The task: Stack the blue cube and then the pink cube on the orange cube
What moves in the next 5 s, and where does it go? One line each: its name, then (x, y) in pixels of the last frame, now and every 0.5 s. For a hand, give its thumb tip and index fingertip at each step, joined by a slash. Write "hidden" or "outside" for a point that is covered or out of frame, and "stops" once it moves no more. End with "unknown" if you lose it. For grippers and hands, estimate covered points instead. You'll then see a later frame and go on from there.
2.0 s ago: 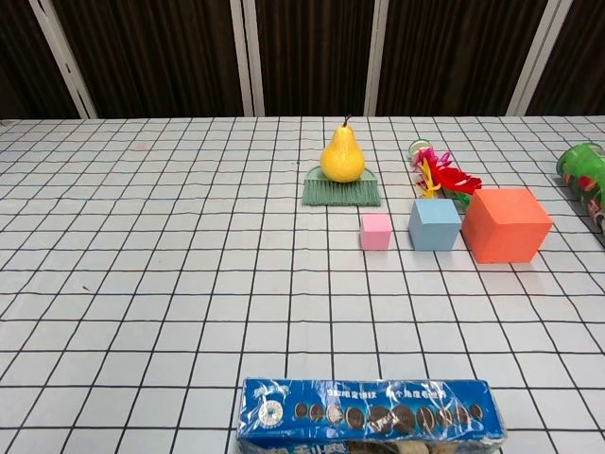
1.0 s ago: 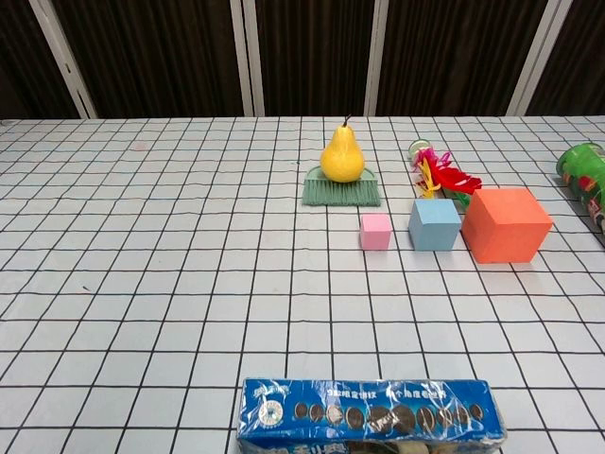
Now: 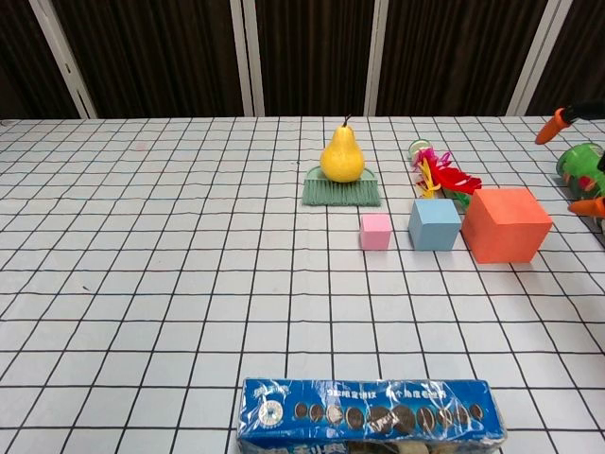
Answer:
blue cube: (435, 224) (435, 224) (435, 224) (435, 224) (435, 224) (434, 220) (433, 211) (464, 175) (503, 168) (507, 178) (509, 183)
robot hand with orange fingertips: (571, 208)/(538, 142) (475, 208)/(455, 151) (438, 207)/(426, 157) (435, 224)/(423, 180) (434, 231)/(422, 188) (434, 232)/(424, 193) (432, 222)/(424, 187) (463, 185)/(453, 149) (506, 178)/(490, 141) (510, 187)/(493, 151) (512, 192)/(494, 156)

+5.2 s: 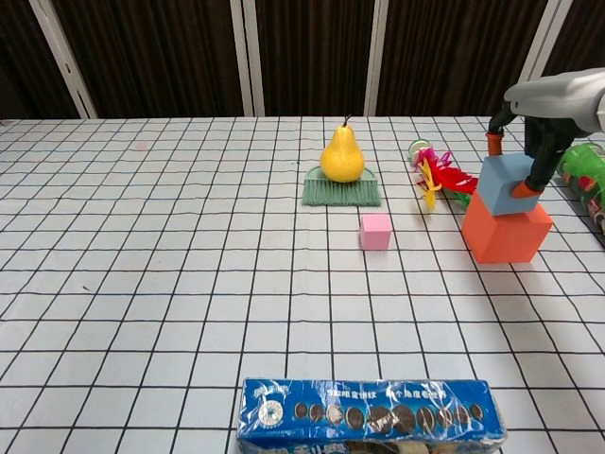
blue cube: (510, 184) (520, 183) (523, 186) (522, 186) (522, 186) (522, 188) (522, 189) (522, 189) (522, 189) (522, 189) hidden
robot hand with orange fingertips: (513, 193)/(495, 157) (524, 192)/(504, 157) (527, 194)/(507, 159) (525, 193)/(506, 159) (526, 193)/(506, 159) (527, 195)/(505, 161) (531, 200)/(495, 148) (560, 216)/(508, 152) (504, 214)/(458, 144) (440, 233)/(414, 174) (405, 243)/(390, 193)

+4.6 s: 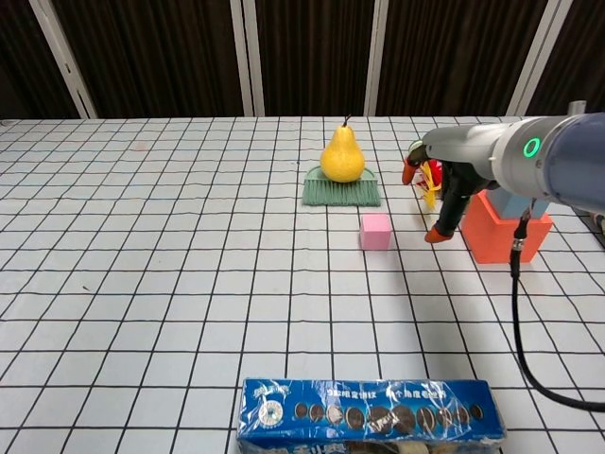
pink cube: (375, 232) (375, 232) (375, 232) (376, 233) (379, 236) (381, 235) (373, 220) (384, 184) (465, 155) (498, 146) (518, 144)
robot hand with orange fingertips: (427, 238)/(406, 183) (400, 244)/(386, 196) (379, 248)/(371, 207) (373, 251)/(369, 214) (375, 249)/(374, 220) (374, 242)/(377, 218) (366, 227)/(368, 202) (375, 192)/(378, 164) (459, 164)/(458, 135) (493, 154)/(489, 126) (513, 152)/(508, 124)

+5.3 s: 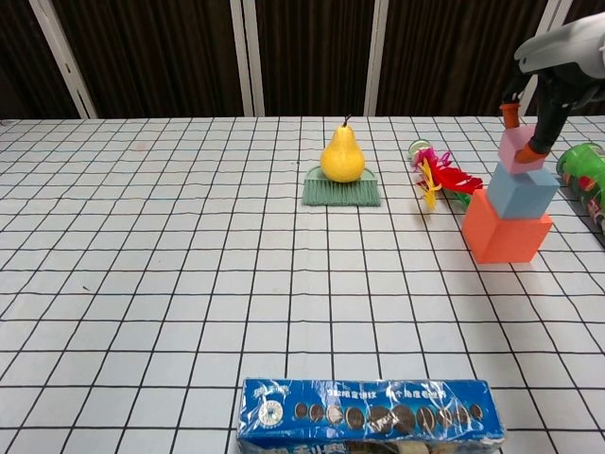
pink cube: (522, 149) (531, 151) (542, 149) (540, 153) (537, 157) (530, 153) (527, 150) (527, 150) (527, 151) (530, 153) (531, 155)
robot hand with orange fingertips: (518, 157)/(512, 129) (527, 159)/(520, 131) (538, 156)/(531, 129) (536, 161)/(529, 133) (532, 165)/(526, 137) (532, 158)/(512, 128) (539, 155)/(508, 122) (539, 157)/(508, 130) (527, 158)/(504, 143) (524, 158)/(506, 150) (524, 159)/(507, 154)

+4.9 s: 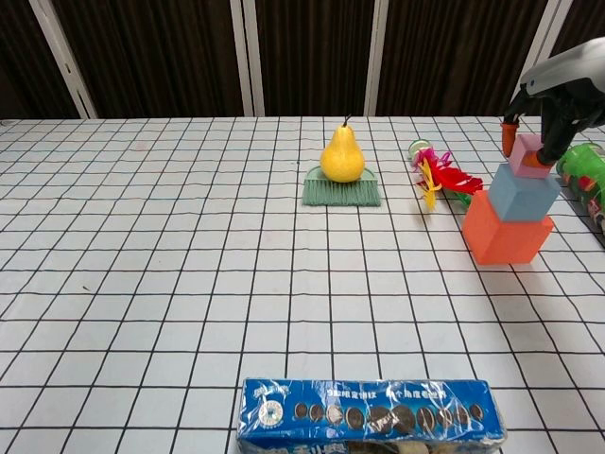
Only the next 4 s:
robot hand with orange fingertips: (525, 161)/(508, 155) (521, 152)/(503, 148) (525, 156)/(507, 151) (527, 159)/(508, 154) (530, 171)/(504, 148) (540, 183)/(496, 124) (558, 154)/(502, 81) outside outside

